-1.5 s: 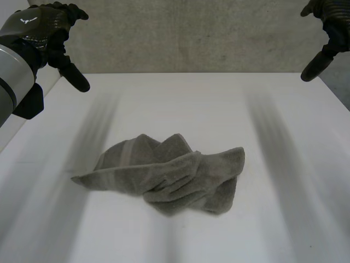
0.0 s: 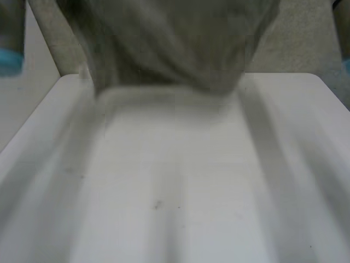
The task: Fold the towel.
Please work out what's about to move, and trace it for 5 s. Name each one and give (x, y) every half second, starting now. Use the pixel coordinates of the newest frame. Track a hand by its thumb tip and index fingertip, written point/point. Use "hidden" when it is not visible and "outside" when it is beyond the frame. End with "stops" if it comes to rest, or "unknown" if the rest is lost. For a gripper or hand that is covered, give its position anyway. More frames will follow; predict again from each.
gray towel: (172, 36) (173, 87) (173, 120) (170, 127) (171, 126) (187, 127) (210, 159) (202, 145) (193, 132) (194, 134) (197, 140)
left robot hand: outside outside (79, 126)/(82, 119) (69, 119)/(74, 113) (64, 113)/(68, 106) (69, 130)/(74, 123) (82, 145)/(88, 137) (74, 144)/(80, 136) (66, 143)/(71, 136) (75, 143)/(82, 124) (89, 142)/(99, 109)
right robot hand: outside outside (246, 168)/(233, 152) (248, 169)/(238, 155) (260, 156)/(252, 145) (308, 123)/(300, 114) (315, 146)/(302, 138) (321, 135)/(309, 127) (326, 124)/(316, 117) (318, 124)/(307, 107) (306, 127)/(294, 98)

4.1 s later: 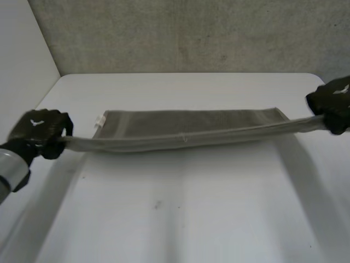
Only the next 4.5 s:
gray towel: (191, 129) (195, 135) (198, 142) (207, 145) (220, 147) (233, 149) (222, 149) (201, 149) (198, 148) (183, 142)
left robot hand: (64, 143)/(69, 135) (78, 143)/(86, 121) (91, 142)/(102, 107) (96, 142)/(106, 99) (94, 142)/(103, 96) (92, 143)/(100, 93) (91, 143)/(97, 92) (90, 143)/(97, 92) (92, 137)/(98, 84) (97, 107)/(98, 47)
right robot hand: (327, 122)/(317, 115) (315, 125)/(304, 105) (303, 128)/(292, 96) (308, 128)/(297, 96) (324, 125)/(315, 103) (340, 122)/(333, 110) (271, 128)/(265, 115) (187, 144)/(181, 125) (234, 170)/(224, 155) (151, 163)/(138, 152)

